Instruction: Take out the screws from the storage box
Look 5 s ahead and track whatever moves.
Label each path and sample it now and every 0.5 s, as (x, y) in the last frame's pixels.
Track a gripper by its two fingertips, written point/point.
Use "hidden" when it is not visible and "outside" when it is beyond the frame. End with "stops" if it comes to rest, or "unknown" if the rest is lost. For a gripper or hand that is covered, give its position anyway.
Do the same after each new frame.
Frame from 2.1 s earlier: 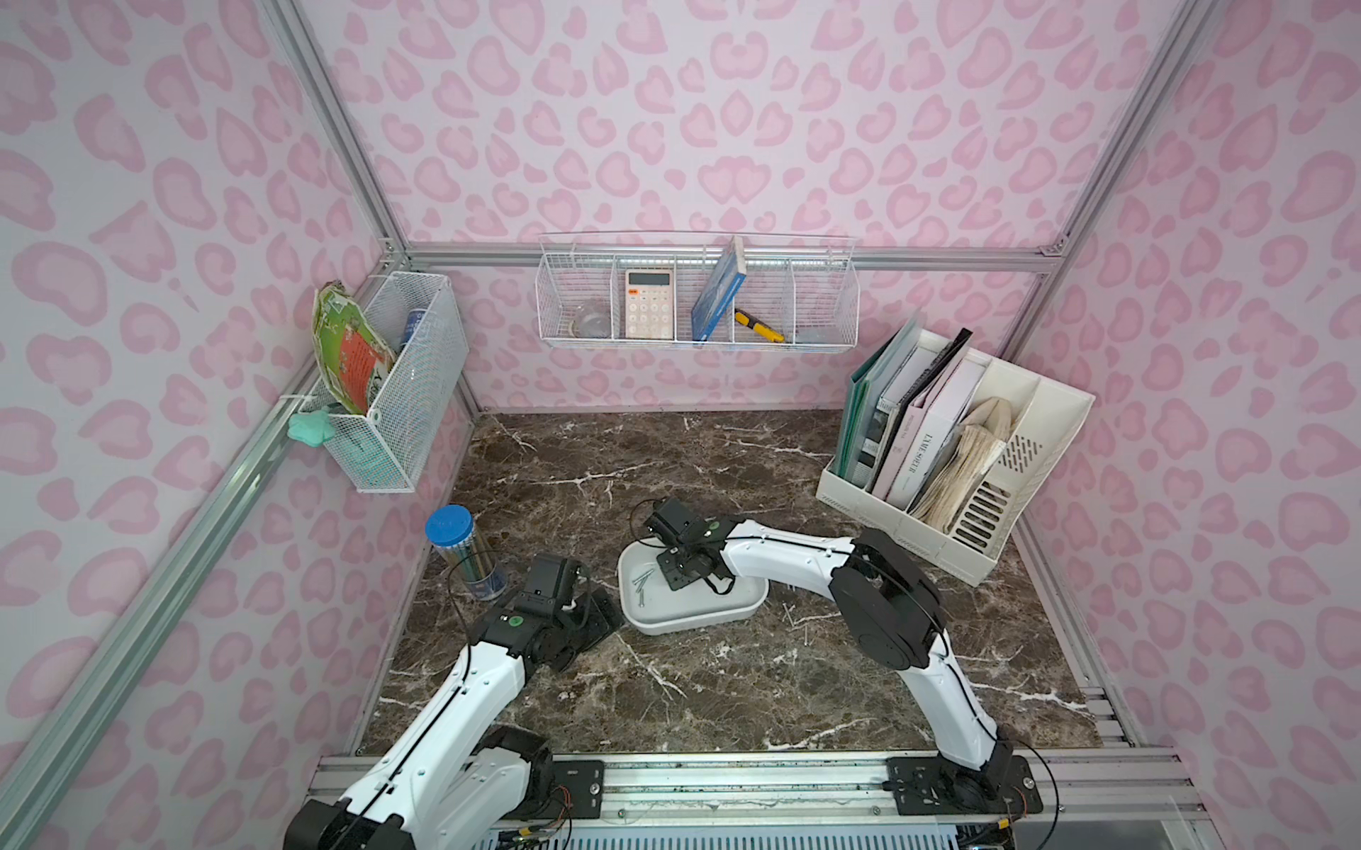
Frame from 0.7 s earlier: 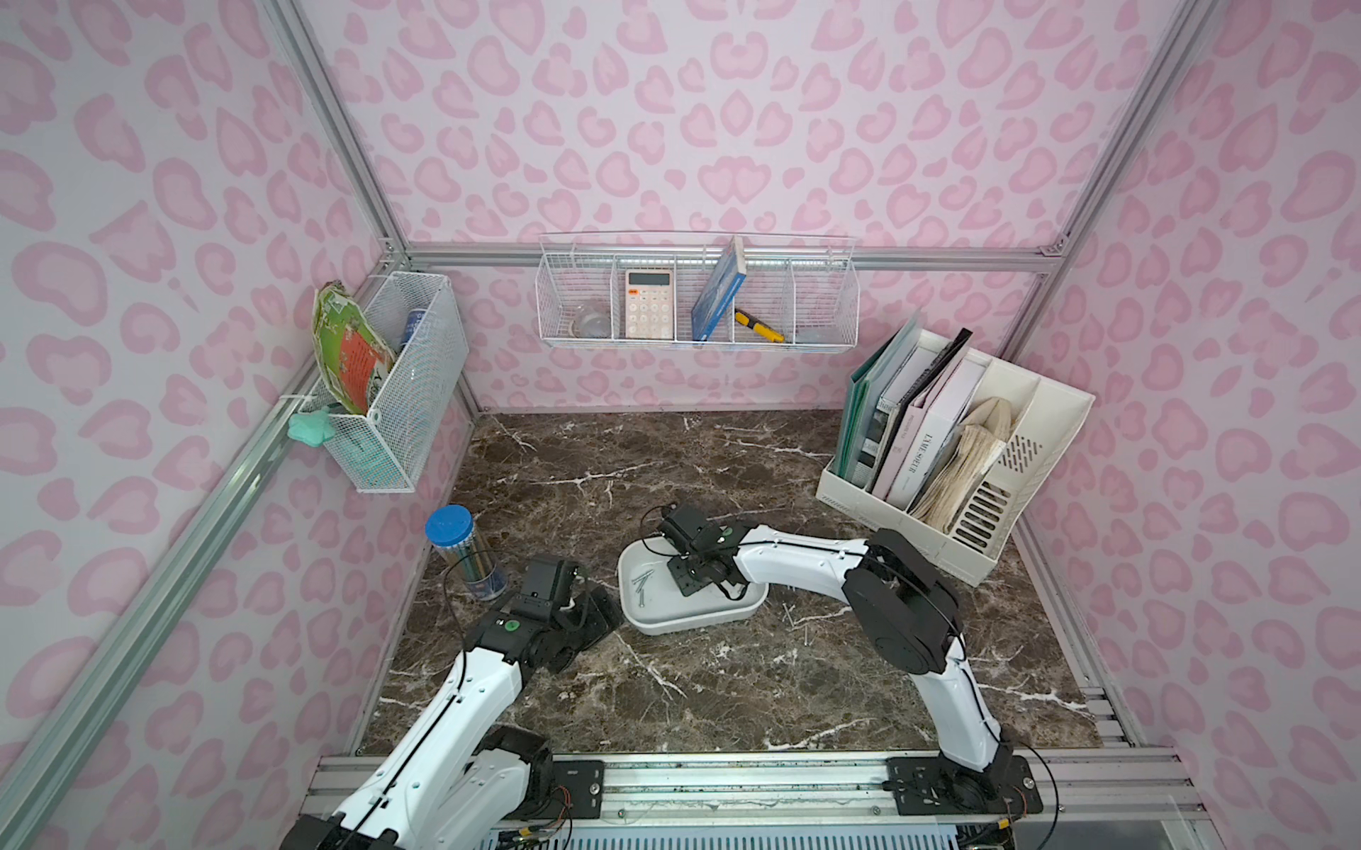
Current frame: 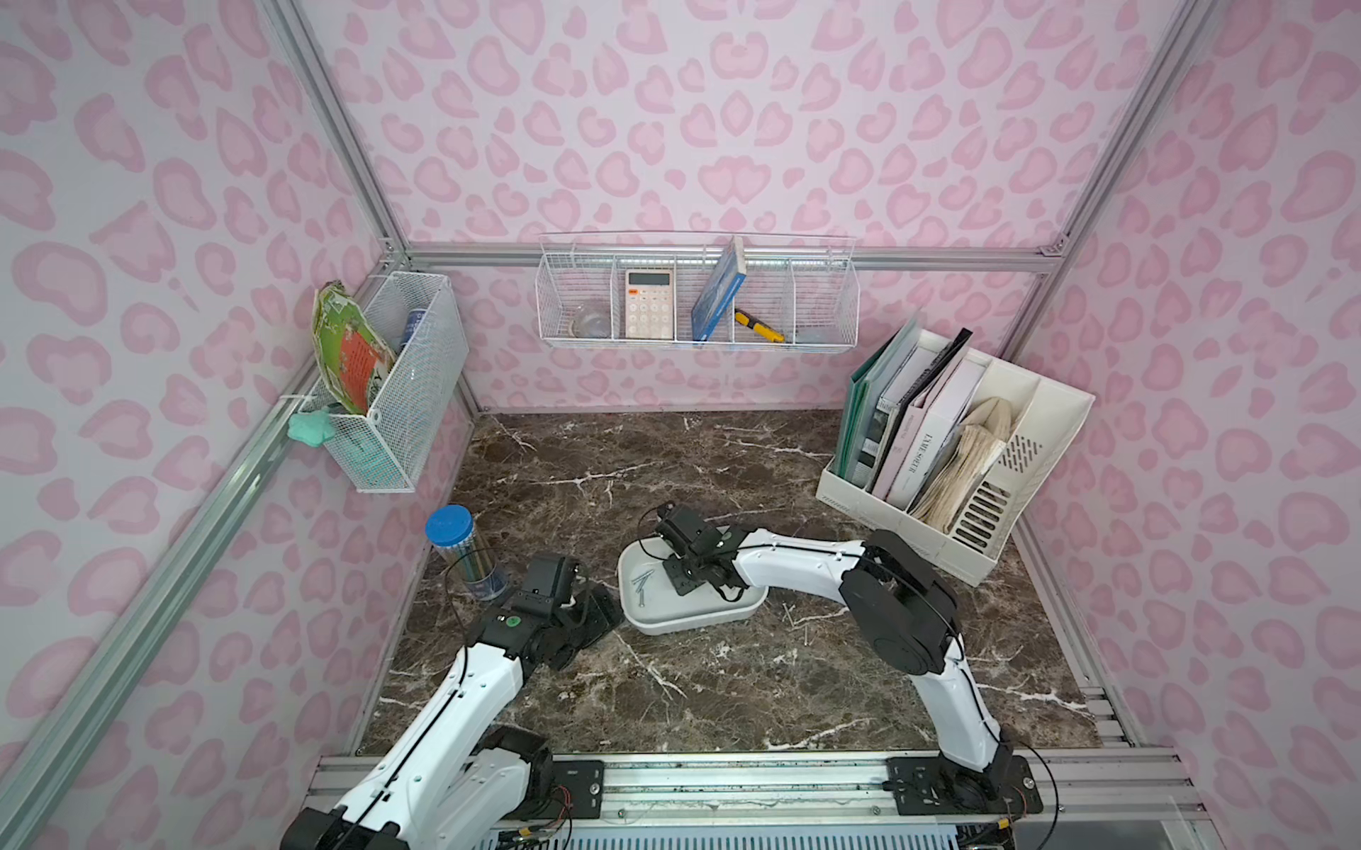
robot's right gripper: (678, 571)/(689, 564) (683, 573)/(687, 571) (676, 564)/(693, 556) (679, 570)/(698, 559) (674, 569)/(693, 557) (672, 569)/(680, 564) (672, 573)/(683, 567) (674, 566)/(675, 565) (691, 551)/(692, 551) (697, 551)/(699, 551) (786, 557)/(787, 557)

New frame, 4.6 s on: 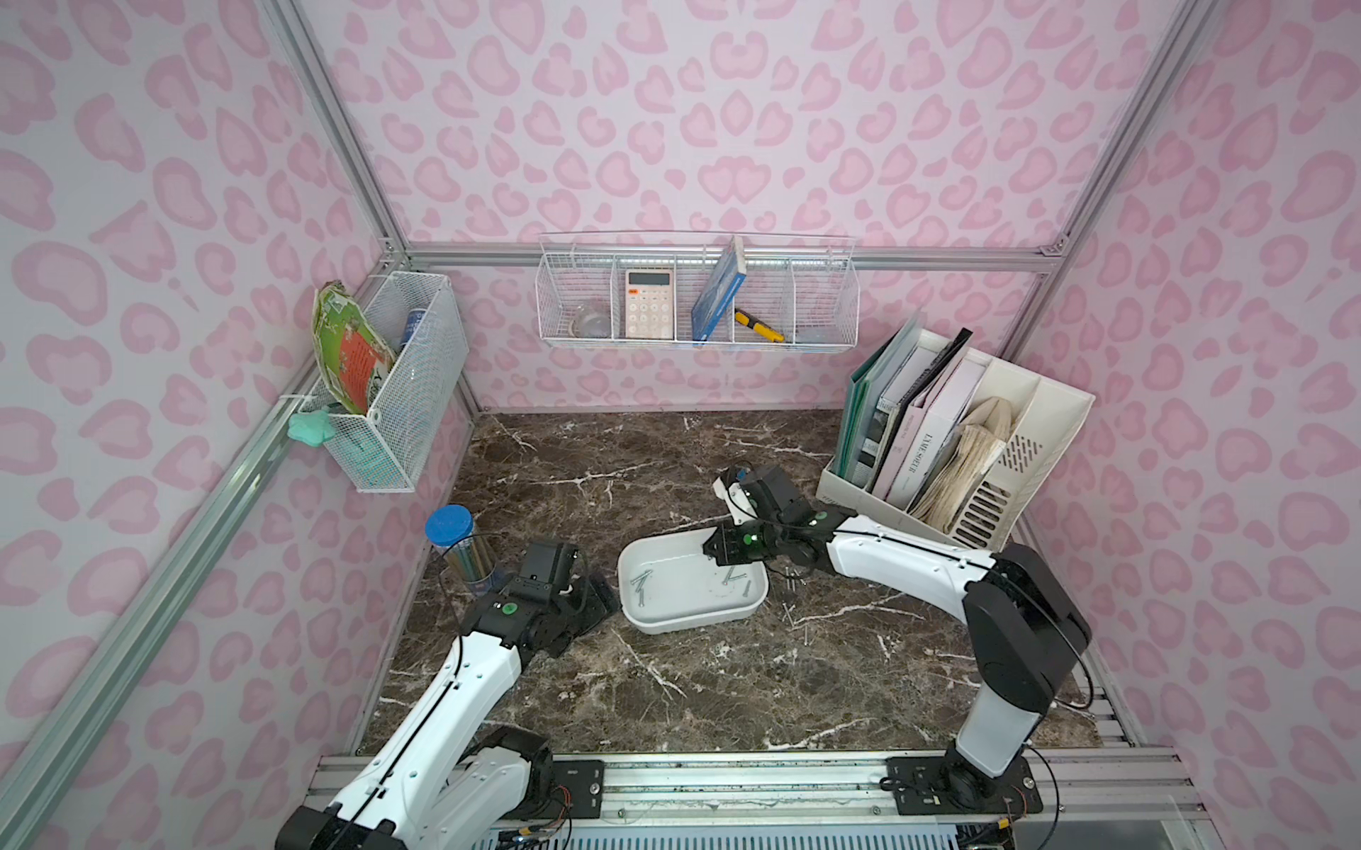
robot's right gripper: (704, 548)/(706, 547) (805, 568)/(807, 568) (796, 568)/(808, 569) (740, 547)/(759, 547) (702, 562)/(723, 556) (692, 563)/(717, 562) (694, 556)/(719, 561) (698, 551)/(717, 555) (711, 560)/(715, 560) stops

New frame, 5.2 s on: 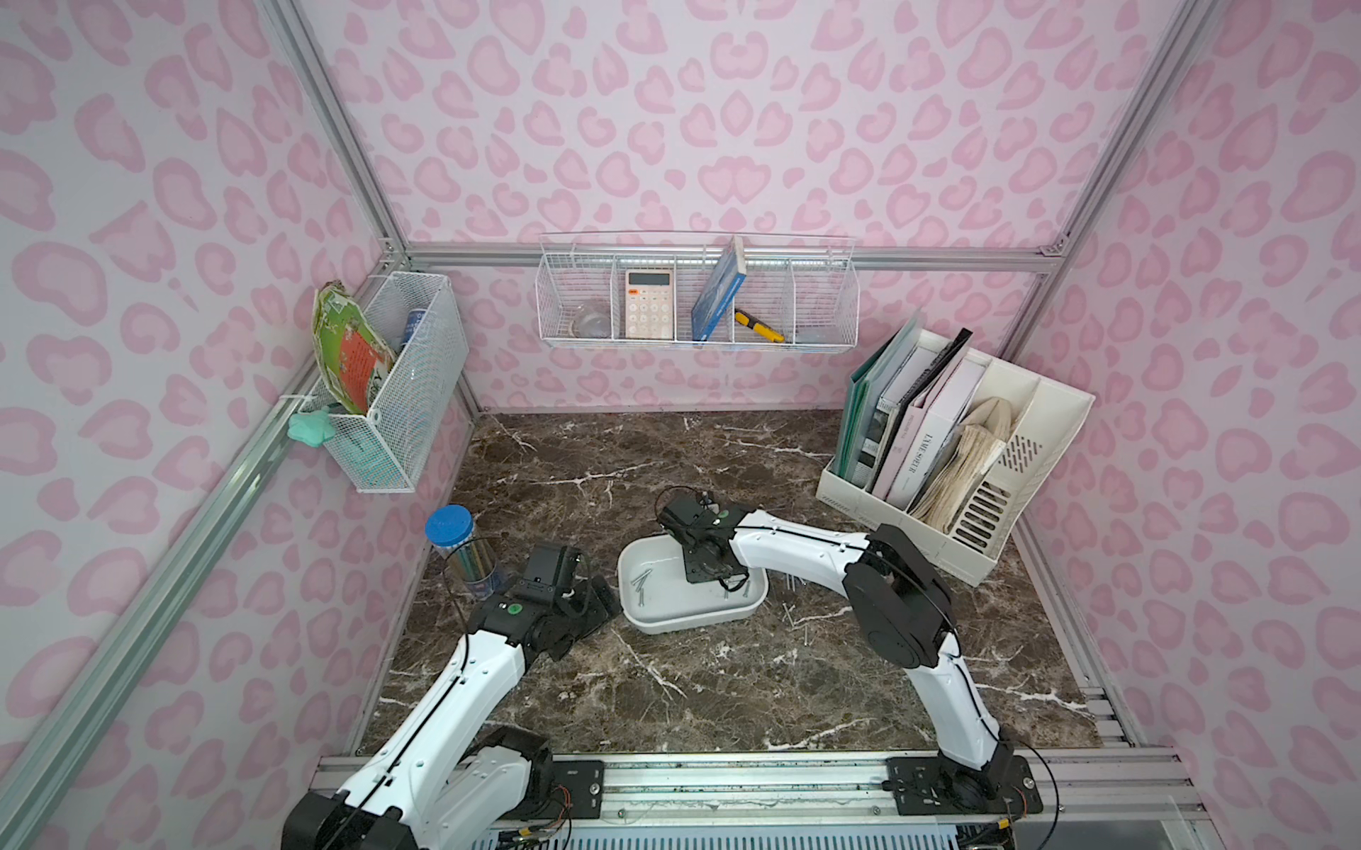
robot's right gripper: (711, 564)/(714, 564) (719, 548)/(721, 548) (758, 534)/(760, 533) (794, 571)/(797, 571) (788, 586)/(792, 586) (778, 575)/(785, 575) (676, 550)/(692, 547) (639, 575)/(653, 574) (638, 577)/(655, 577) (639, 573)/(648, 573) (656, 566)/(658, 566)

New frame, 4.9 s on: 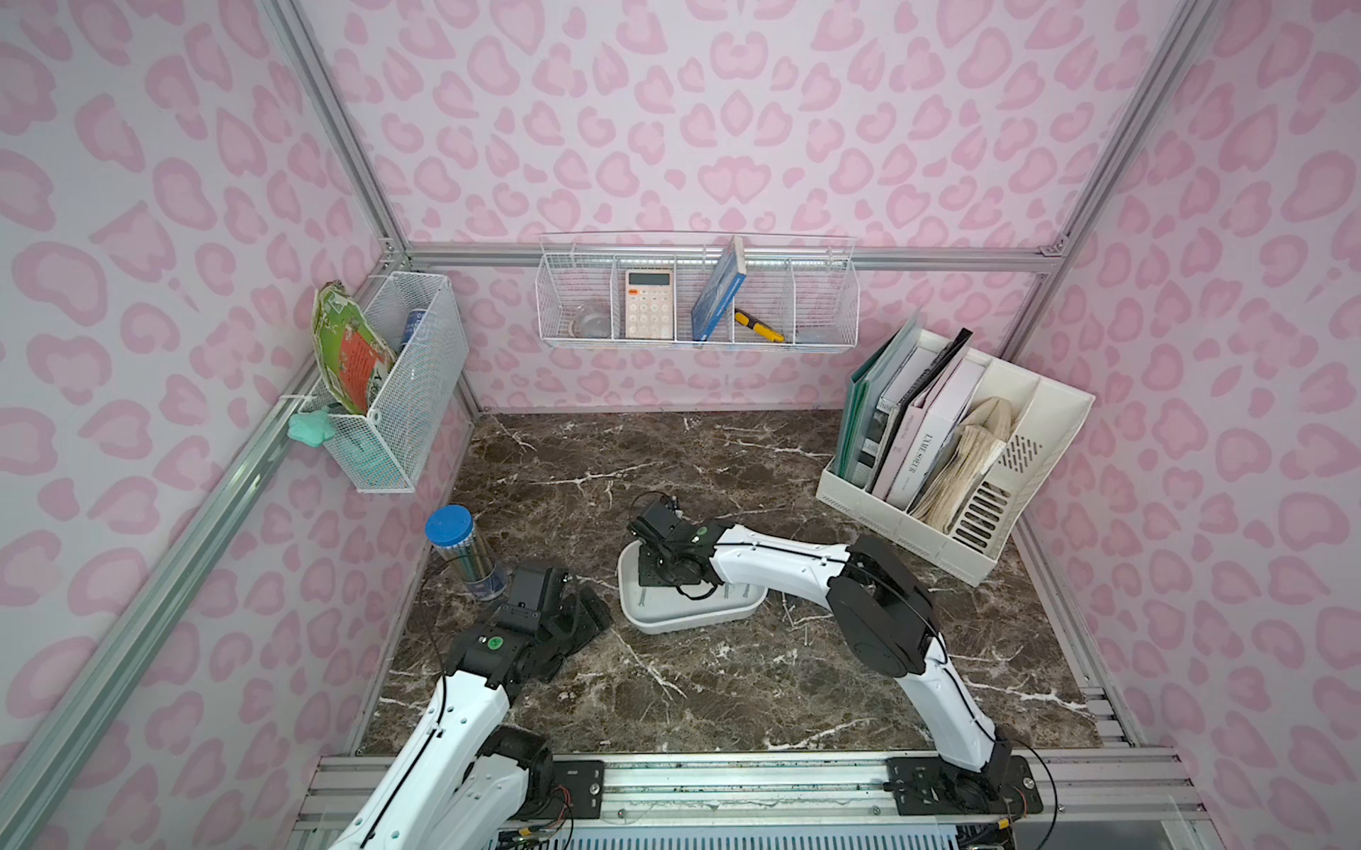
robot's right gripper: (653, 569)/(655, 569) (651, 567)/(663, 567) (641, 566)/(659, 566) (645, 562)/(657, 563) (653, 561)/(655, 561) (653, 559)/(654, 559) (656, 555)/(667, 554) (652, 564)/(666, 560) (663, 562)/(667, 561) (676, 549)/(680, 548) (687, 537)/(691, 536)

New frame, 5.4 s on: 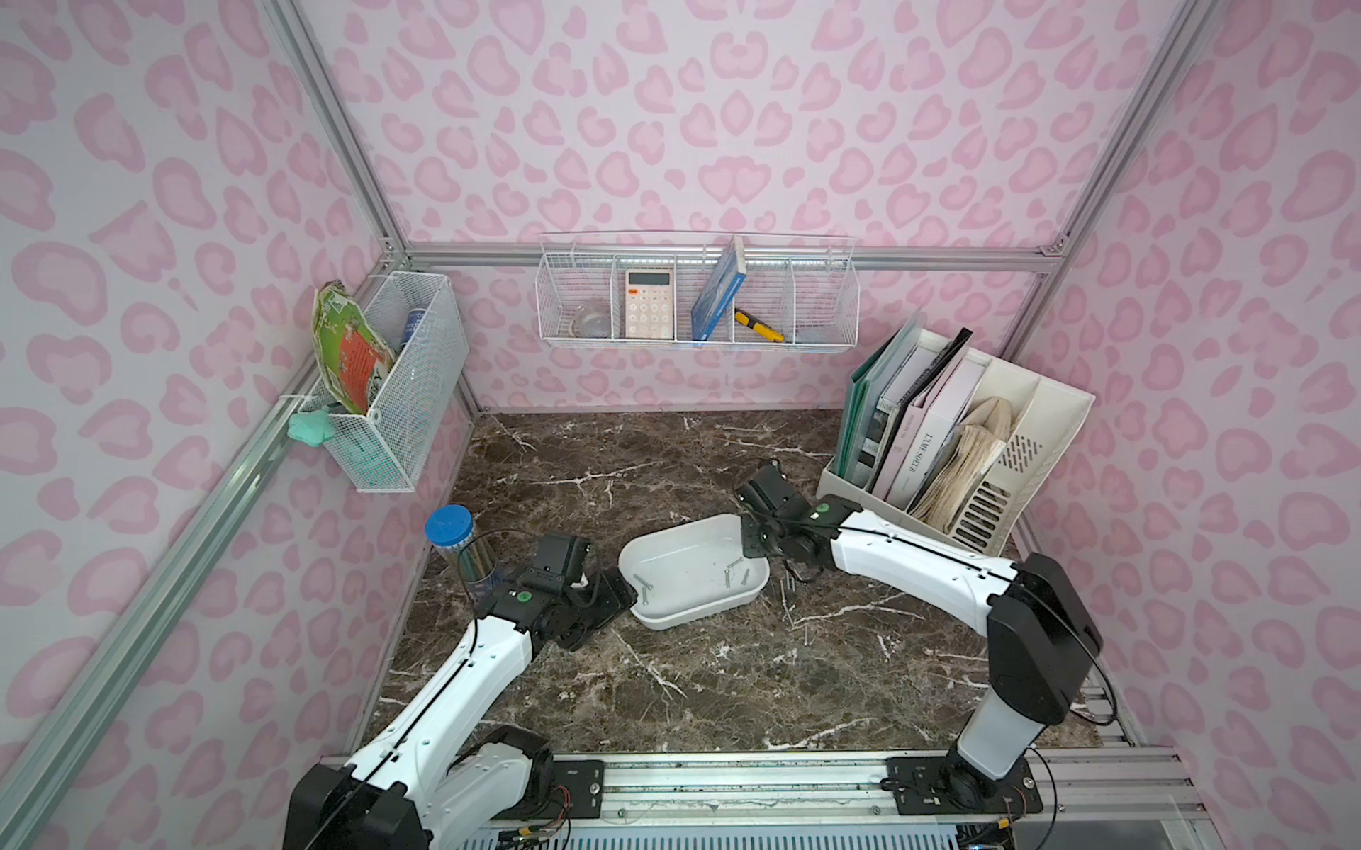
small metal screw: (642, 586) hidden hidden (642, 586) (642, 586) (636, 573) (634, 569) (639, 565) (648, 562) stops
small metal screw: (736, 569) (736, 569) (736, 569) (736, 569) (736, 569) (723, 572) (714, 584) (715, 597) (717, 583) (719, 572) hidden
robot's left gripper: (599, 623)/(636, 594) (606, 614)/(643, 586) (609, 616)/(646, 590) (598, 616)/(638, 589) (587, 621)/(628, 593) (582, 625)/(624, 597) (562, 609)/(607, 580) (565, 609)/(610, 580) (572, 616)/(616, 589) (575, 623)/(619, 596) (578, 626)/(621, 599)
robot's right gripper: (757, 533)/(760, 533) (804, 578)/(807, 579) (796, 592)/(800, 592) (767, 531)/(793, 530) (735, 520)/(758, 513) (735, 526)/(737, 525) (729, 539)/(731, 539) (732, 553)/(734, 553) (727, 548)/(729, 547) (725, 542)/(733, 539) (709, 526)/(725, 517)

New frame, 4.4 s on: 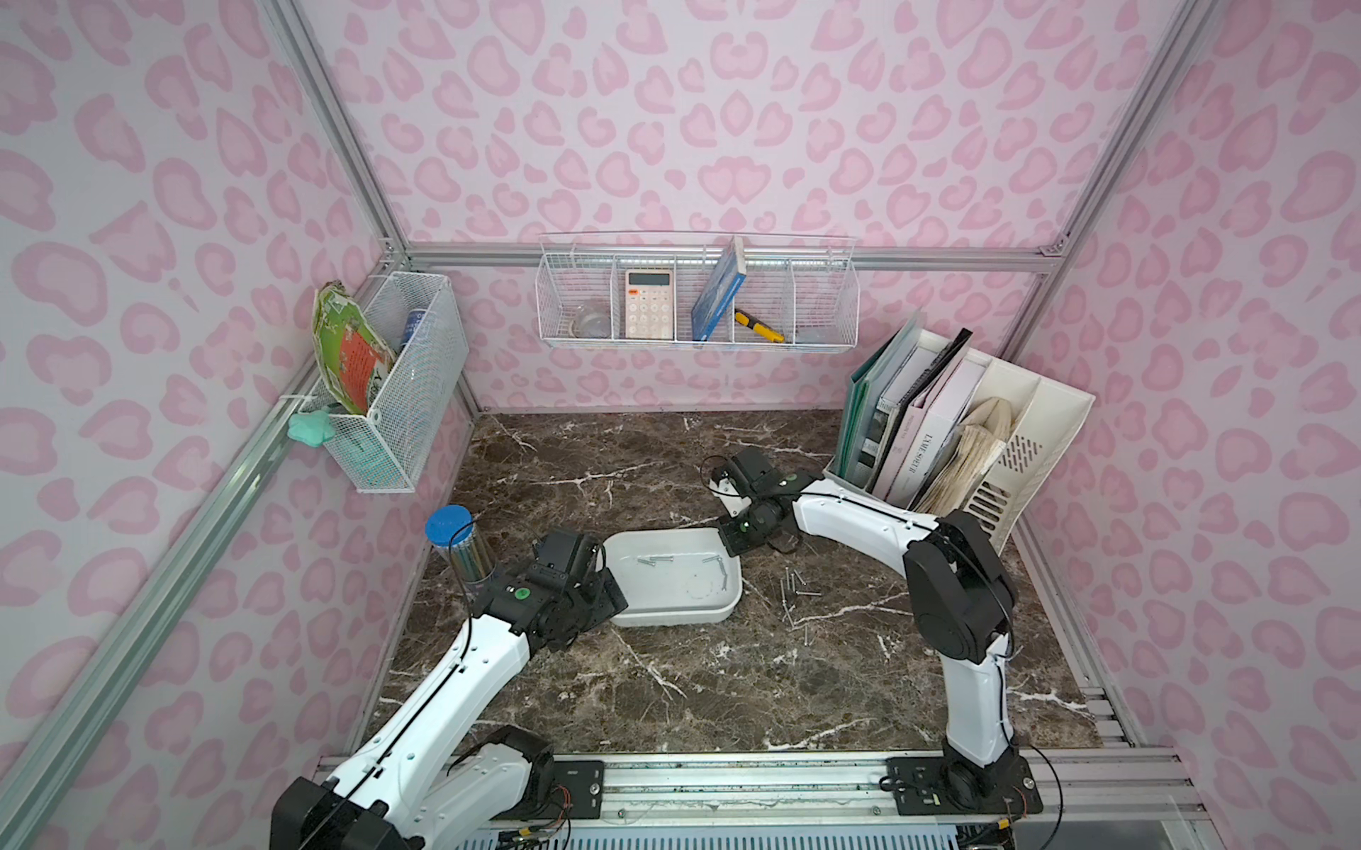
robot's right gripper: (726, 542)/(730, 541) (717, 528)/(732, 521) (695, 547)/(713, 542) (696, 561)/(716, 563) (697, 555)/(715, 559) (702, 552)/(719, 556) (711, 554)/(718, 556) (715, 558)/(719, 559) (709, 557)/(710, 558) (696, 560)/(698, 560) (701, 548)/(703, 548)

